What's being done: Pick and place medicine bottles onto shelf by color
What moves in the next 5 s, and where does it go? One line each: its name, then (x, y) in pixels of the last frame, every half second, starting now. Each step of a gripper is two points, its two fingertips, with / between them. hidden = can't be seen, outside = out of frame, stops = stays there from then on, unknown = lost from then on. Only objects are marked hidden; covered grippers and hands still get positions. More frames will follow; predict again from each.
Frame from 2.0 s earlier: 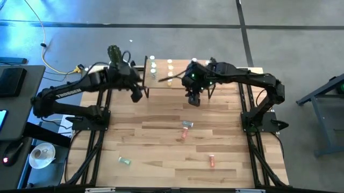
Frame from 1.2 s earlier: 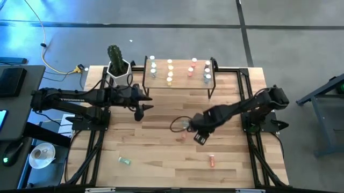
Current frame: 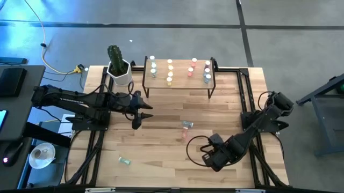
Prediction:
pink medicine bottle: hidden hidden hidden hidden hidden hidden hidden hidden hidden (202, 102) (192, 94)
robot's right gripper: (212, 156)/(216, 153) (209, 158)/(216, 156) (209, 158)/(215, 155) (209, 158)/(215, 155) (212, 157)/(215, 156) (211, 160)/(217, 158) (212, 161)/(216, 160) (209, 158)/(211, 157) (191, 131)/(194, 128) (202, 98)/(206, 96) (190, 92)/(193, 90)

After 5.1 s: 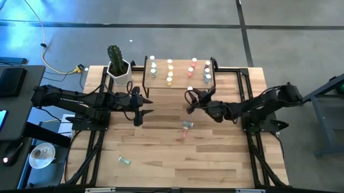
pink medicine bottle: (190, 93) (189, 85) (190, 82) stops
robot's right gripper: (188, 91)/(191, 89) (187, 82)/(189, 80) (187, 79)/(190, 78) (188, 79)/(191, 77) (188, 79)/(192, 77) (188, 79)/(192, 77) (187, 79)/(192, 77) (187, 80)/(193, 77) (188, 79)/(194, 75) (187, 87)/(189, 81) (192, 93)/(194, 86)

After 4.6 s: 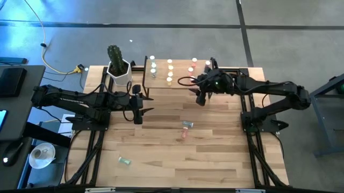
robot's left gripper: (154, 100)/(154, 108) (154, 100)/(154, 108) (154, 100)/(154, 108) (154, 100)/(154, 108) (154, 100)/(154, 108) (150, 107)/(151, 113) (141, 126)/(142, 133) (132, 152)/(134, 157) (129, 164)/(129, 170) (125, 160)/(124, 167) (126, 156)/(125, 163)
robot's right gripper: (189, 89)/(191, 82) (191, 93)/(192, 87) (190, 91)/(192, 85) (190, 86)/(192, 80) (188, 89)/(190, 83) (188, 106)/(190, 100) (188, 121)/(189, 114) (188, 123)/(189, 116) (187, 123)/(188, 116) stops

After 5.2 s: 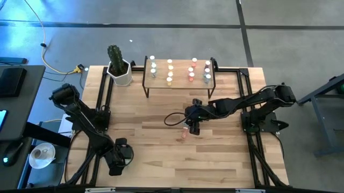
green medicine bottle: (125, 161) (125, 160) hidden hidden hidden (172, 129) (176, 122) stops
robot's left gripper: (126, 157)/(125, 164) (128, 158)/(127, 164) (129, 158)/(129, 161) (145, 150)/(146, 153) (168, 139)/(168, 141) (176, 127)/(177, 128) (179, 119)/(180, 118) stops
robot's right gripper: (185, 122)/(186, 116) (185, 122)/(186, 116) (185, 122)/(185, 116) (184, 129)/(183, 122) (183, 142)/(180, 135) (178, 137)/(174, 132) (177, 125)/(174, 121) (176, 123)/(174, 121) stops

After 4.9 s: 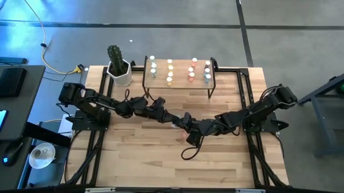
robot's left gripper: (179, 120)/(179, 119) (180, 116)/(179, 118) (178, 110)/(176, 113) (177, 111)/(174, 117) (175, 117)/(172, 124) (177, 115)/(174, 122) (177, 115)/(174, 122) (176, 116)/(174, 121) (176, 119)/(174, 123) stops

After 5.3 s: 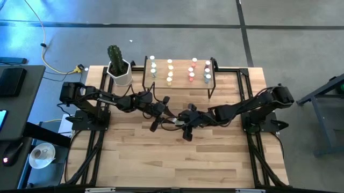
green medicine bottle: (177, 122) (174, 115) (167, 102) (155, 85) (152, 80) stops
robot's left gripper: (176, 119)/(175, 123) (176, 115)/(175, 119) (168, 100)/(168, 104) (154, 81)/(155, 85) (150, 78)/(151, 81) (152, 79)/(153, 83) (152, 78)/(153, 82) (152, 77)/(154, 82) (152, 77)/(154, 82) (151, 75)/(153, 80) (149, 72)/(151, 77)
robot's right gripper: (175, 126)/(176, 121) (179, 123)/(180, 118) (181, 119)/(183, 114) (182, 115)/(184, 110) stops

